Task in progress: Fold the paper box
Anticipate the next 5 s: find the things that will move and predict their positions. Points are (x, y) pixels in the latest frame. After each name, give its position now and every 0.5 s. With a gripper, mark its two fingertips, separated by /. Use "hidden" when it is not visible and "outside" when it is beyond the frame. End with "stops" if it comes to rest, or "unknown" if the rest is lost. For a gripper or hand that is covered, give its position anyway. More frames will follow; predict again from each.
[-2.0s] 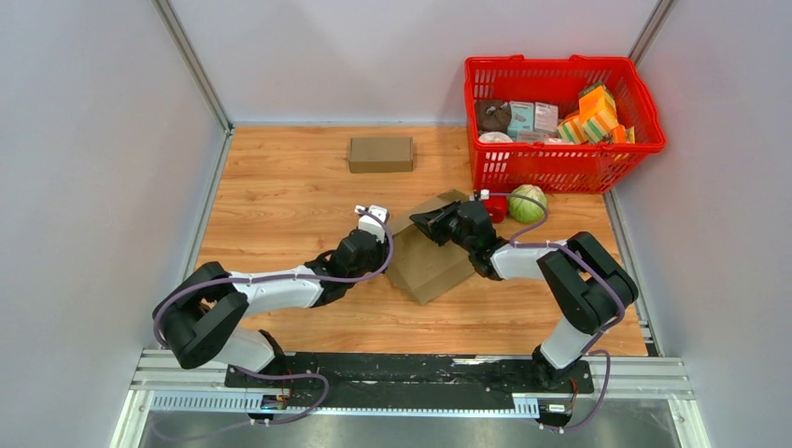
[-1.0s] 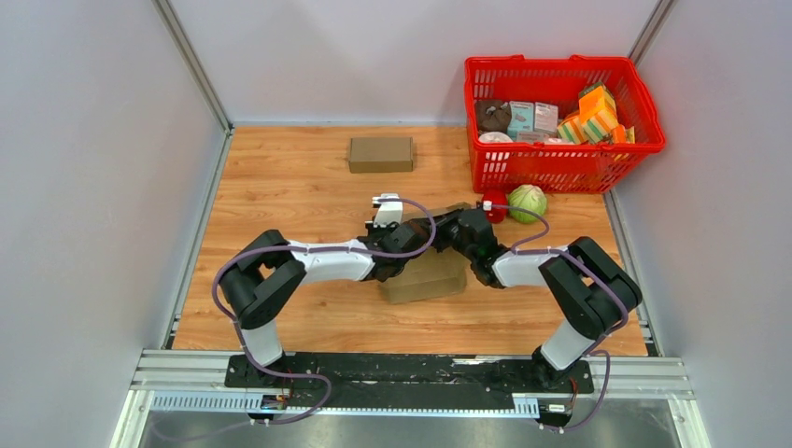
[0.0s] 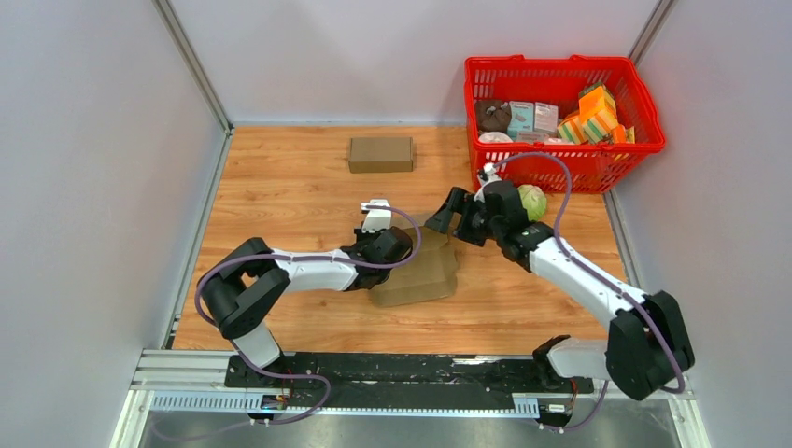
robot's right gripper: (426, 224)/(450, 233) (459, 232)/(459, 232) (442, 227)/(442, 227) (440, 223)/(452, 229) (432, 225)/(434, 226) (432, 220)/(439, 231) (451, 250)/(451, 250) (445, 246)/(445, 246) (435, 253)/(435, 253) (443, 244)/(452, 244) (446, 273)/(446, 273)

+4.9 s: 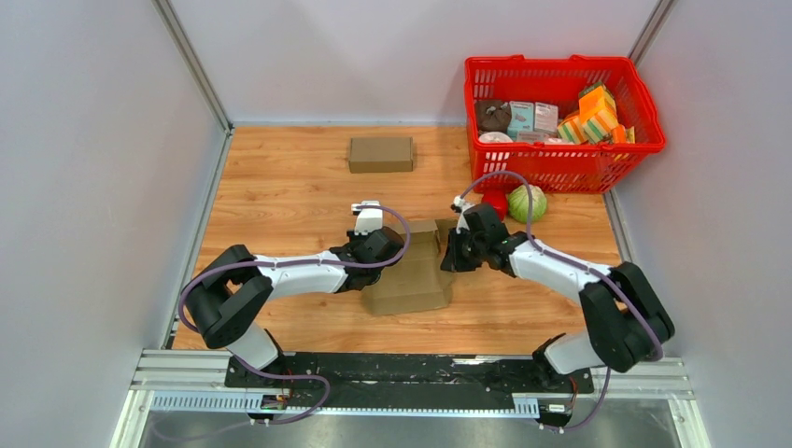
robot's right gripper: (442, 266)/(443, 266) (445, 271)/(448, 271) (459, 248)/(476, 249) (455, 246)/(455, 246) (450, 248)/(450, 248) (421, 271)/(437, 270) (473, 238)/(497, 239) (448, 246)/(466, 237) (433, 250)/(443, 240) (427, 253)/(437, 246) (422, 239)/(427, 236)

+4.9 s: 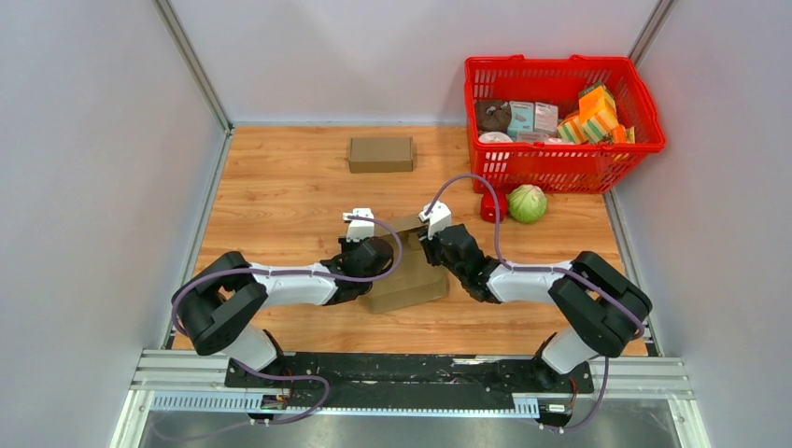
robot's left gripper: (358, 245)/(358, 245) (357, 244)/(357, 244) (356, 243)/(356, 243) (355, 244)/(355, 244) (359, 244)/(359, 244) (361, 246)/(361, 246) (361, 245)/(361, 245) (361, 245)/(361, 245) (362, 244)/(362, 244) (363, 244)/(363, 244) (340, 265)/(361, 266)
robot's right gripper: (422, 240)/(430, 235) (414, 236)/(429, 227) (424, 229)/(424, 229) (422, 228)/(423, 228) (432, 252)/(466, 249) (431, 287)/(452, 285) (431, 206)/(450, 210) (427, 219)/(435, 221) (427, 220)/(442, 221) (444, 272)/(469, 276) (435, 290)/(445, 292)

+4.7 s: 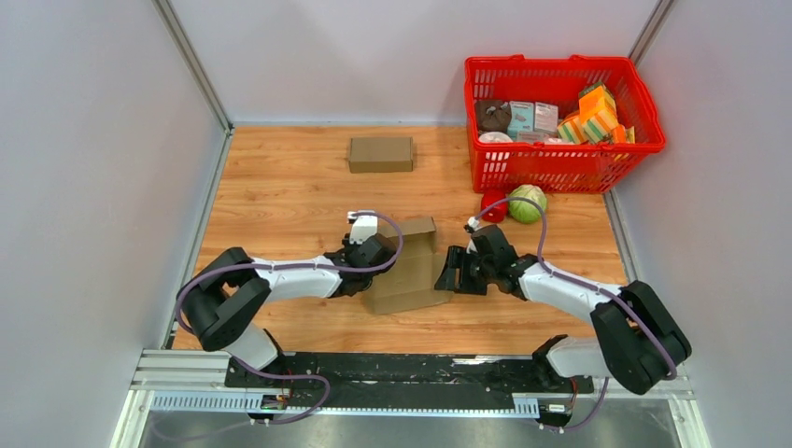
brown cardboard box: (403, 266) (400, 267) (397, 268) (397, 269) (397, 270) (397, 271) (396, 270) (395, 264) (395, 260) (375, 247) (370, 257)
robot's left gripper: (356, 256)/(366, 256) (338, 258)/(359, 261) (383, 271)/(395, 281) (324, 252)/(345, 244) (344, 259)/(355, 250) (346, 261)/(355, 254) (378, 265)/(399, 279) (421, 282)/(433, 307) (412, 283)/(413, 283) (382, 248)/(382, 248) (352, 229)/(352, 229)
robot's right gripper: (436, 286)/(454, 289) (441, 294)/(444, 294) (437, 282)/(438, 282) (442, 282)/(443, 282) (442, 285)/(443, 285) (442, 284)/(442, 284) (440, 284)/(440, 284) (441, 281)/(441, 281) (438, 279)/(438, 279) (467, 215)/(487, 221) (417, 281)/(443, 263)

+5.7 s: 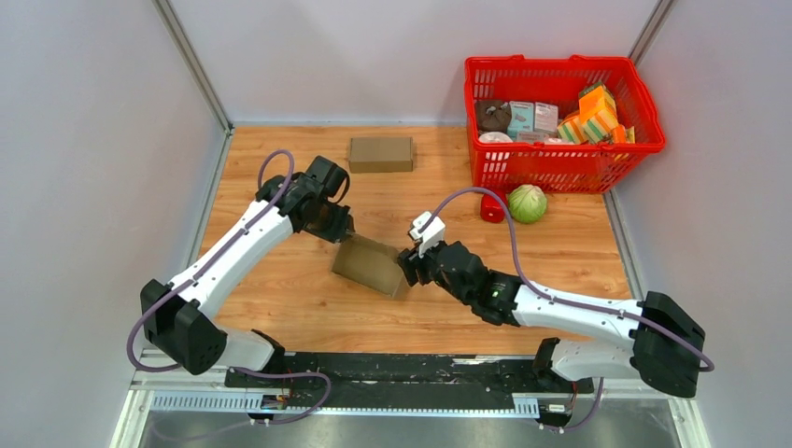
brown cardboard box: (370, 265) (370, 262) (368, 258) (368, 252) (380, 241) (379, 240) (378, 244) (378, 248) (377, 252) stops
robot's left gripper: (348, 235)/(351, 229) (320, 237)/(343, 221) (289, 249)/(313, 238) (298, 249)/(314, 238) (314, 237)/(334, 233) (324, 227)/(345, 230) (338, 224)/(351, 227) (341, 227)/(352, 230) (342, 237)/(342, 237) (343, 238)/(343, 238) (343, 246)/(343, 246)
robot's right gripper: (398, 258)/(415, 245) (412, 243)/(423, 235) (396, 284)/(417, 261) (413, 250)/(414, 249) (423, 232)/(423, 232) (424, 230)/(424, 230) (423, 231)/(423, 231) (413, 236)/(417, 234) (411, 242)/(412, 242) stops

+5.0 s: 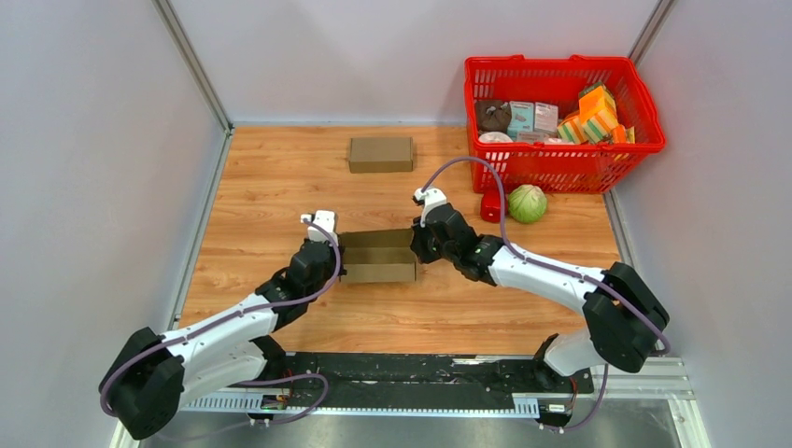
brown cardboard box: (377, 256) (376, 264) (374, 271) (368, 278) (367, 284) (367, 289) (368, 294) (369, 301) stops
robot's left gripper: (343, 246)/(343, 246) (343, 251)/(343, 251) (342, 253)/(342, 253) (333, 256)/(345, 257) (304, 264)/(315, 264) (345, 269)/(348, 269) (358, 292)/(359, 292) (355, 289)/(359, 289) (367, 297)/(368, 297) (354, 283)/(367, 283) (322, 290)/(337, 284)
robot's right gripper: (411, 247)/(411, 247) (411, 269)/(438, 256) (384, 268)/(402, 246) (384, 265)/(387, 259) (375, 280)/(379, 270) (370, 314)/(384, 283) (385, 309)/(397, 296) (396, 302)/(412, 295) (392, 315)/(396, 314) (402, 310)/(411, 308) (411, 295)/(415, 295)

